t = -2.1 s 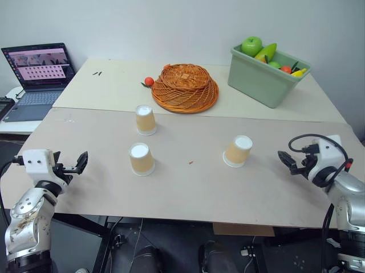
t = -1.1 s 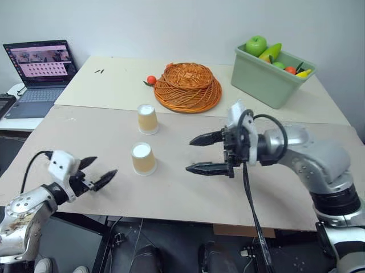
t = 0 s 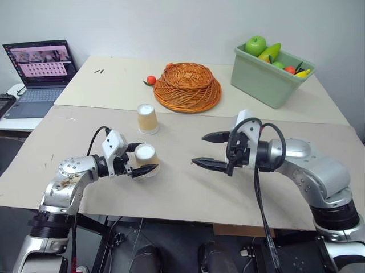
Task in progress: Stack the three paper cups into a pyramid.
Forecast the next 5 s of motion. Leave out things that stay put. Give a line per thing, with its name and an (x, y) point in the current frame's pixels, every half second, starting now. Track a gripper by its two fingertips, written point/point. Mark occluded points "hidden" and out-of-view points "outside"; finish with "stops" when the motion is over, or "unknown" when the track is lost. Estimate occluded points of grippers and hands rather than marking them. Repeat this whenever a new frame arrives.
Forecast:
tan paper cup: (147, 160) (147, 160) (163, 159) (188, 157) (190, 156) (192, 156) (193, 156) (193, 156) (192, 156) (191, 156) (196, 156)
tan paper cup: (148, 119) (148, 119) (149, 119) (151, 118) (152, 118) (154, 118) (155, 118) (156, 118) (156, 120) (160, 142) (170, 157)
left gripper: (159, 164)/(143, 144) (159, 159)/(147, 143) (175, 158)/(163, 141) (199, 159)/(189, 140) (180, 127)/(163, 110) (154, 122)/(133, 116) (156, 124)/(136, 120) (161, 118)/(142, 114) (165, 113)/(147, 110) (169, 142)/(155, 130) (179, 159)/(166, 143)
right gripper: (192, 160)/(201, 138) (192, 160)/(202, 138) (194, 155)/(206, 134) (196, 148)/(210, 129) (198, 145)/(213, 128) (199, 144)/(213, 126) (199, 142)/(214, 125) (201, 142)/(216, 125) (203, 141)/(218, 125) (205, 144)/(221, 128) (210, 143)/(226, 128)

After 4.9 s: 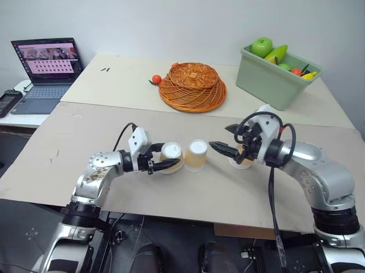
tan paper cup: (244, 153) (244, 153) (245, 154) (245, 154) (243, 153) (242, 152) (238, 151) (237, 152) (226, 85) (180, 120) (183, 127)
left gripper: (180, 160)/(167, 144) (178, 157)/(165, 142) (180, 156)/(165, 136) (172, 151)/(162, 130) (172, 147)/(161, 123) (160, 152)/(151, 129) (155, 160)/(144, 137) (156, 161)/(145, 137) (159, 160)/(148, 136) stops
right gripper: (209, 143)/(225, 128) (212, 143)/(229, 128) (212, 143)/(228, 129) (218, 140)/(235, 125) (259, 147)/(277, 135) (240, 156)/(255, 146) (230, 146)/(246, 136) (231, 143)/(241, 135) (221, 75)/(235, 59) (172, 113)/(177, 94) (174, 121)/(180, 104)

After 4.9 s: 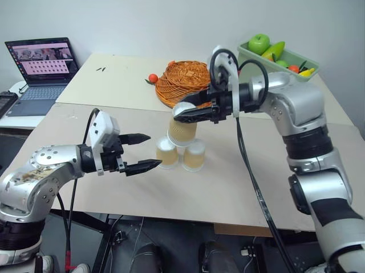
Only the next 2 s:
tan paper cup: (183, 125) (182, 136) stops
left gripper: (162, 161)/(151, 138) (161, 160)/(150, 136) (152, 154)/(138, 135) (121, 140)/(100, 132) (82, 125)/(56, 127)
right gripper: (174, 118)/(180, 101) (173, 130)/(178, 115) (207, 60)/(218, 51) (241, 60)/(256, 56) (259, 123)/(277, 120)

